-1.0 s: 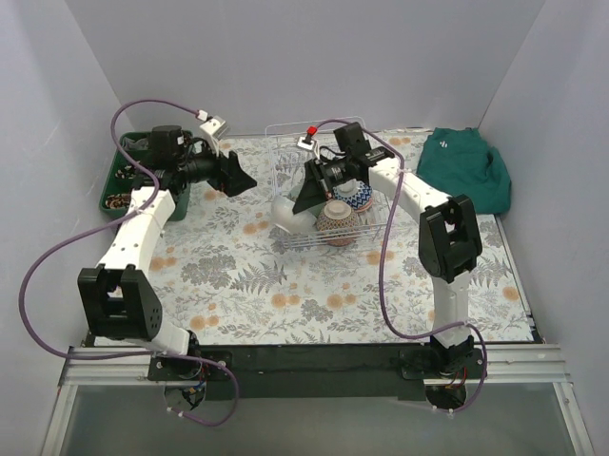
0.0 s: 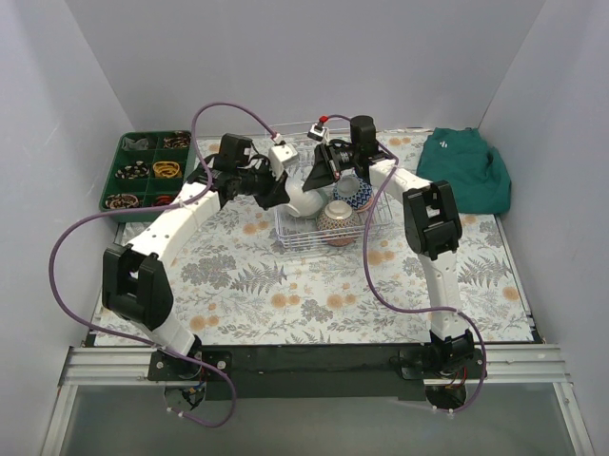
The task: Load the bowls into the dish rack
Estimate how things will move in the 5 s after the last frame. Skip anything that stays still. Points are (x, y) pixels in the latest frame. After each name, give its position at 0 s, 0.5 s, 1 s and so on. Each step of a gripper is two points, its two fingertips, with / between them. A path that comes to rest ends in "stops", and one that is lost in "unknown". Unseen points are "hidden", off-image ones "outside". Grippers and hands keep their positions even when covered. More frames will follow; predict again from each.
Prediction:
robot's left gripper: (290, 199)/(290, 201) (291, 215)/(292, 217) (288, 211)/(289, 212) (291, 202)/(292, 203) (291, 203)/(292, 204) (295, 201)/(296, 202) (297, 199)/(298, 200) (297, 201)/(298, 202) (294, 208)/(295, 209) (294, 205)/(295, 207) (256, 156)/(286, 172)
robot's right gripper: (302, 189)/(302, 189) (299, 189)/(299, 189) (300, 187)/(299, 188) (302, 184)/(300, 188) (307, 173)/(306, 175) (307, 147)/(314, 139) (334, 160)/(346, 148) (325, 196)/(325, 196) (311, 199)/(311, 199) (315, 183)/(315, 183) (366, 151)/(392, 142)

